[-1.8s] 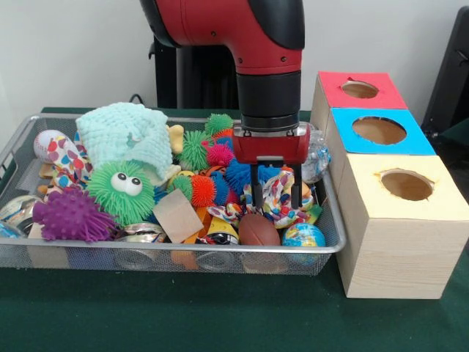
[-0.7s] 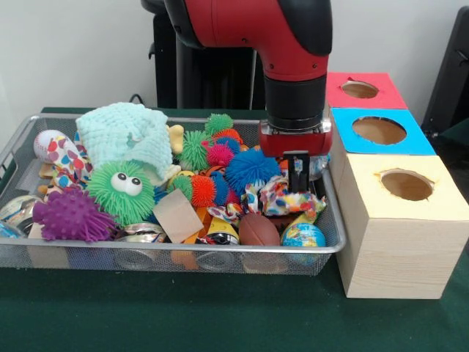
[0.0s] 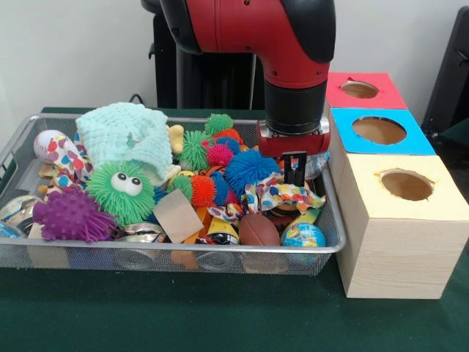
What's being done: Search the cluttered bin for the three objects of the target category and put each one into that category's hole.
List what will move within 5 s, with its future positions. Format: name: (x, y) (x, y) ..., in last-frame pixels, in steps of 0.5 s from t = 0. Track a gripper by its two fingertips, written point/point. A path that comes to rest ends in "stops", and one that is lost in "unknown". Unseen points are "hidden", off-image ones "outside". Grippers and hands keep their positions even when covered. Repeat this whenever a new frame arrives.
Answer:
crumpled polka-dot paper: (289, 193) (285, 194) (281, 194) (272, 195) (270, 193) (276, 194) (277, 194) (277, 194) (277, 194) (280, 195) (286, 196)
gripper: (292, 187)/(292, 187) (301, 186)/(282, 188) (303, 184)/(279, 185) (295, 185)/(270, 186) (283, 179)/(258, 179) (277, 171)/(250, 170) (274, 172)/(247, 170) (260, 176)/(233, 174) (249, 181)/(223, 180) (252, 189)/(227, 188) (262, 186)/(237, 185)

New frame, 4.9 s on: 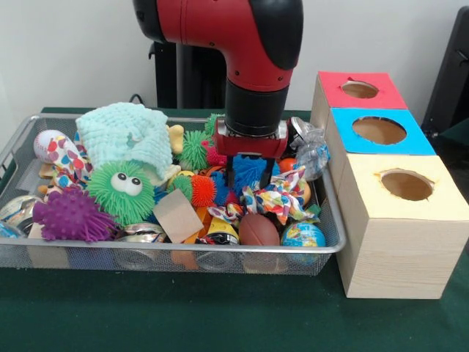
crumpled polka-dot paper: (284, 196) (294, 194) (285, 196) (284, 197) (284, 197) (284, 197) (284, 197) (282, 197) (275, 199) (277, 198) (279, 197)
gripper: (257, 188)/(231, 187) (271, 182)/(246, 182) (276, 158)/(250, 158) (287, 148)/(260, 149) (300, 165)/(271, 167) (312, 165)/(284, 167) (323, 162)/(296, 164) (302, 170)/(277, 171) (285, 177)/(259, 177) (279, 182)/(252, 181) (280, 187)/(252, 186)

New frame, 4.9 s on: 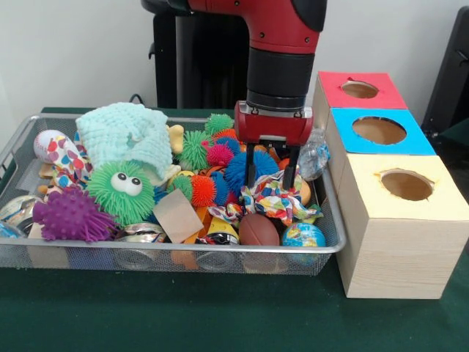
crumpled polka-dot paper: (278, 197) (279, 197) (280, 196) (282, 196) (285, 197) (289, 193) (292, 191) (292, 191) (298, 190) (302, 187) (306, 179)
gripper: (279, 187)/(252, 185) (274, 190)/(246, 188) (272, 191)/(244, 189) (268, 199)/(241, 198) (271, 205)/(244, 205) (284, 198)/(258, 199) (299, 188)/(273, 190) (304, 187)/(278, 191) (300, 192)/(295, 193) (303, 188)/(303, 188) (302, 175)/(302, 175)

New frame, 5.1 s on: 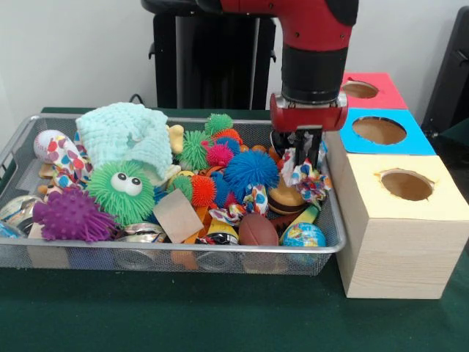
crumpled polka-dot paper: (306, 177) (307, 148) (312, 132) (345, 107) (373, 59) (397, 50) (391, 94) (377, 131) (402, 148) (429, 159) (430, 169)
gripper: (303, 171)/(303, 171) (303, 140)/(303, 140) (307, 117)/(307, 117) (335, 96)/(335, 96) (367, 51)/(367, 51) (393, 22)/(393, 22) (385, 80)/(385, 80) (367, 118)/(367, 118) (397, 135)/(397, 135) (428, 151)/(428, 151) (430, 161)/(430, 161)

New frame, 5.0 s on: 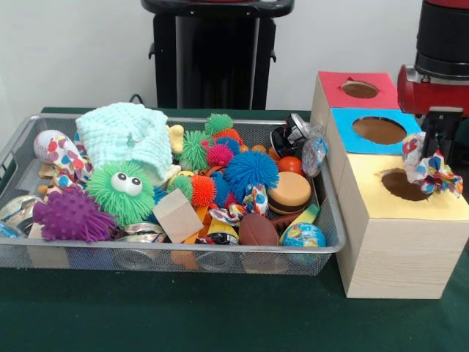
crumpled polka-dot paper: (430, 169) (427, 172) (424, 175) (411, 177) (399, 177) (396, 180) (396, 180) (397, 181) (397, 182) (399, 182) (402, 183)
gripper: (430, 162)/(430, 162) (425, 168)/(425, 168) (423, 173)/(423, 173) (408, 178)/(408, 178) (392, 179)/(392, 179) (389, 188)/(389, 188) (388, 189)/(388, 189) (389, 189)/(389, 189) (389, 190)/(389, 190) (393, 193)/(393, 193) (426, 196)/(393, 193)

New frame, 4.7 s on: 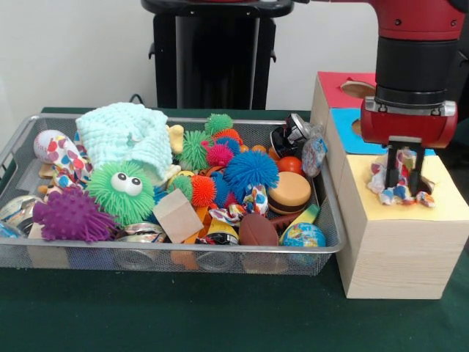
gripper: (402, 194)/(393, 193) (426, 196)/(393, 194) (426, 196)/(393, 194) (426, 196)/(393, 194) (413, 198)/(412, 197) stops

